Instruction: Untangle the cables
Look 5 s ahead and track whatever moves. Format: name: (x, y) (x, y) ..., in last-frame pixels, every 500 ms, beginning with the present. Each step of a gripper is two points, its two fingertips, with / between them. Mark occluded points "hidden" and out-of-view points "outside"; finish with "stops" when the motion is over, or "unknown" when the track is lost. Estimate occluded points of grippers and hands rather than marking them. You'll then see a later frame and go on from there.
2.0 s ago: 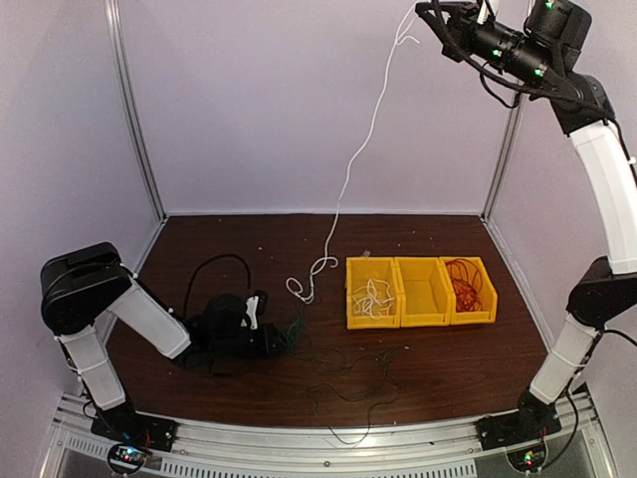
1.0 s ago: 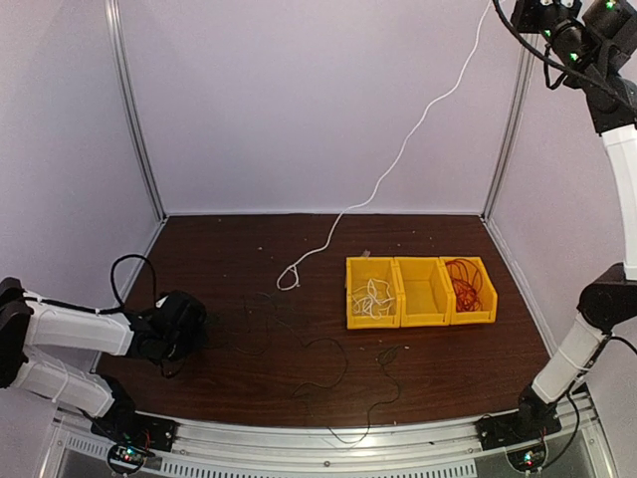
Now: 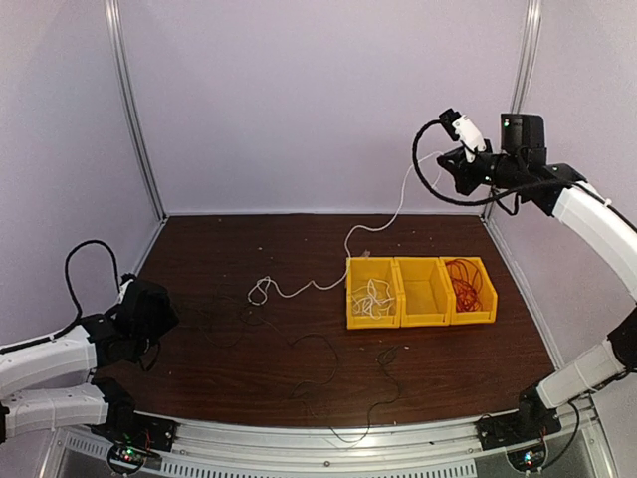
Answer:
white cable: (347, 249) (305, 300) (307, 301) (307, 301) (307, 301) (311, 285) (335, 235) (388, 197) (385, 235) (376, 266) (363, 275)
robot's left gripper: (162, 311)/(162, 311) (166, 315)/(166, 315) (171, 323)/(171, 323) (174, 328)/(174, 328) (175, 328)/(175, 328) (176, 330)/(176, 330) (174, 331)/(174, 331) (173, 330)/(173, 330) (177, 329)/(177, 329) stops
robot's right gripper: (438, 162)/(438, 162) (386, 267)/(387, 266) (344, 261)/(354, 242) (299, 299)/(307, 283) (292, 303)/(301, 292) (294, 300)/(294, 300) (345, 178)/(345, 178) (410, 113)/(410, 113) (397, 190)/(397, 190) (375, 231)/(375, 231) (356, 240)/(356, 240)

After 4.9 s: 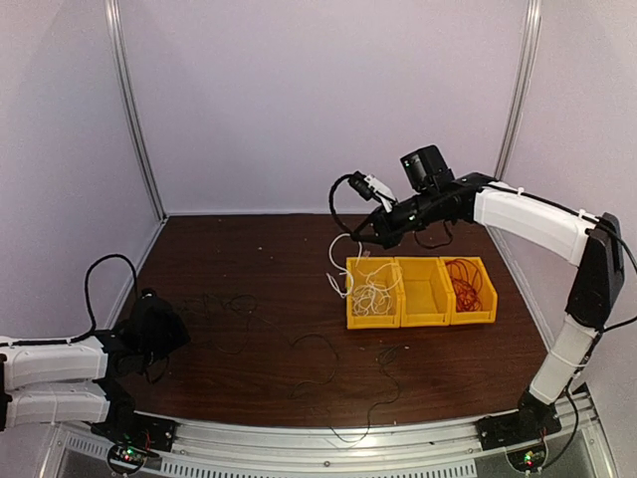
white cable: (361, 273) (372, 285) (372, 296) stops
black cable: (332, 375) (332, 375) (332, 375) (332, 375) (335, 375) (336, 375) (334, 372) (305, 338) (287, 338) (291, 360) (297, 357)
dark green cable: (219, 313) (219, 313) (219, 313) (219, 313) (235, 313) (238, 313) (227, 304) (157, 225) (128, 213) (114, 233) (123, 228)
robot's left gripper: (180, 327)/(180, 327) (181, 327)/(181, 327) (181, 329)/(181, 329) (181, 328)/(181, 328) (206, 314)/(206, 314) (221, 303)/(221, 303) (208, 296)/(208, 296) (125, 204)/(125, 204) (97, 174)/(97, 174) (94, 181)/(94, 181) (97, 190)/(97, 190)
robot's right gripper: (354, 238)/(354, 238) (365, 264)/(365, 264) (372, 281)/(372, 281) (371, 265)/(379, 255) (368, 264)/(378, 250) (309, 341)/(313, 321) (291, 319)/(291, 319) (304, 250)/(304, 250) (308, 268)/(315, 261) (319, 371)/(320, 349) (296, 381)/(298, 369)

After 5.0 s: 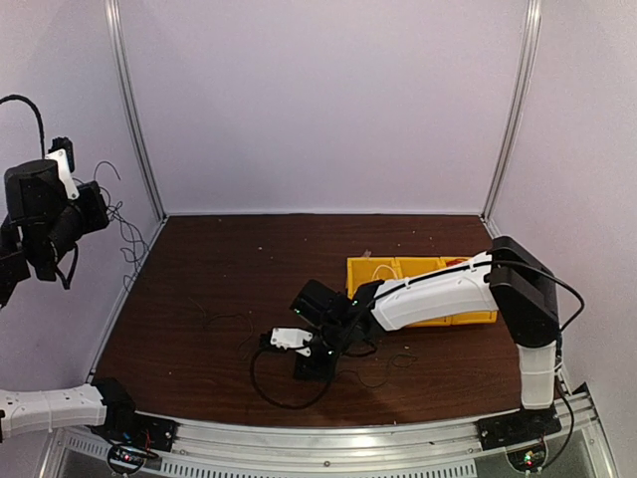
black cable: (298, 356) (346, 353) (367, 353) (367, 353) (365, 353) (365, 353) (328, 305) (359, 284) (399, 267) (430, 252) (444, 249)
dark green cable: (123, 228) (170, 298) (188, 319) (187, 320) (185, 320) (190, 321) (202, 324) stops
robot's left gripper: (99, 193)/(99, 193) (154, 261)/(162, 261) (183, 288)/(208, 288) (177, 300)/(194, 296) (172, 313)/(188, 308) (177, 321)/(187, 317) (185, 324)/(194, 320) (184, 326)/(194, 322) (173, 320)/(190, 314) (189, 261)/(213, 258) (337, 299)/(360, 310)
robot's right gripper: (296, 378)/(297, 372) (407, 345)/(407, 345) (453, 336)/(452, 306) (316, 325)/(319, 297) (227, 348)/(232, 322) (224, 340)/(224, 340) (228, 218)/(228, 218) (300, 102)/(300, 102) (396, 83)/(396, 83) (426, 58)/(426, 58) (443, 57)/(443, 57)

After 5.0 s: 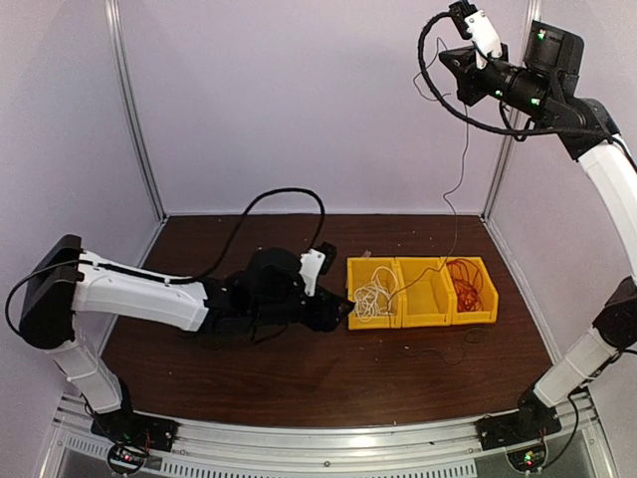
black cable: (444, 249) (442, 249) (445, 251) (441, 270) (436, 303) (432, 309) (427, 315) (424, 319) (422, 319) (420, 317) (419, 312)
robot's left gripper: (329, 294)/(352, 305) (379, 330)/(397, 336) (404, 325)/(404, 325) (436, 221)/(436, 221) (429, 256)/(429, 256) (424, 266)/(424, 266) (423, 273)/(432, 275) (407, 248)/(429, 254) (365, 237)/(388, 245) (327, 239)/(351, 245) (312, 250)/(337, 256)
robot's right gripper: (443, 57)/(443, 57) (447, 56)/(447, 56) (449, 64)/(449, 64) (439, 190)/(439, 190) (428, 243)/(428, 243) (421, 247)/(436, 239) (442, 249)/(460, 234) (463, 313)/(469, 292) (447, 354)/(447, 328) (422, 355)/(422, 339) (414, 280)/(414, 280)

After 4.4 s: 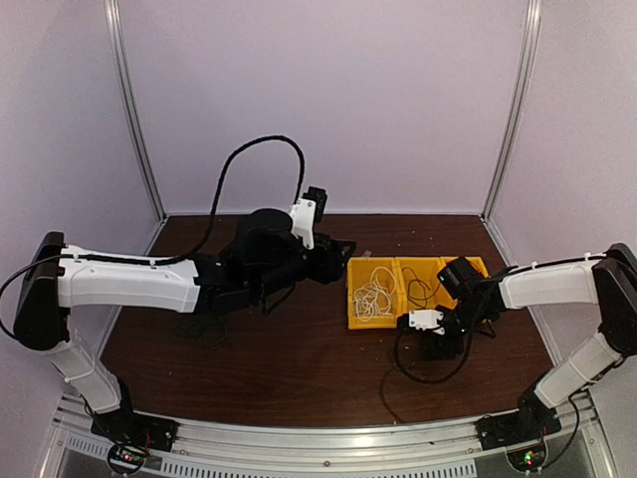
black cable: (420, 318) (419, 313) (419, 308) (418, 305) (418, 312) (419, 315) (419, 316) (417, 320) (416, 321) (416, 321) (416, 312)
robot's left gripper: (329, 239)/(354, 245) (316, 250)/(340, 257) (296, 245)/(321, 250) (291, 249)/(316, 254) (287, 253)/(312, 257) (287, 253)/(312, 258) (287, 256)/(312, 261) (294, 263)/(318, 268) (295, 262)/(319, 268) (298, 262)/(322, 267) (296, 266)/(319, 271)
robot's right gripper: (424, 359)/(424, 339) (414, 304)/(414, 304) (408, 215)/(408, 215) (393, 233)/(393, 233) (408, 257)/(408, 257) (412, 289)/(413, 289) (432, 266)/(441, 256) (467, 319)/(474, 307) (471, 326)/(477, 310) (472, 335)/(476, 318) (463, 300)/(463, 300)

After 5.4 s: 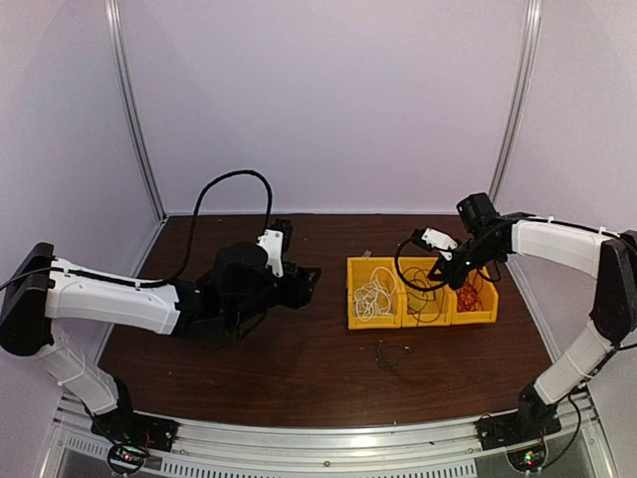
black cable: (415, 310) (413, 308) (415, 308) (415, 308) (415, 308) (419, 301) (423, 294) stops
robot's left gripper: (295, 266)/(319, 271) (294, 266)/(317, 270) (294, 267)/(317, 271) (294, 267)/(317, 272) (292, 268)/(316, 272) (290, 271)/(313, 276) (286, 273)/(310, 277) (224, 281)/(253, 278) (195, 313)/(224, 307) (192, 321)/(216, 314) (213, 316)/(216, 316)
robot's right gripper: (430, 277)/(430, 277) (418, 273)/(418, 273) (425, 255)/(435, 246) (415, 331)/(421, 309) (402, 371)/(404, 347) (401, 335)/(401, 335) (424, 275)/(424, 275) (424, 275)/(435, 259) (419, 288)/(429, 272) (421, 286)/(432, 275) (421, 247)/(436, 229)

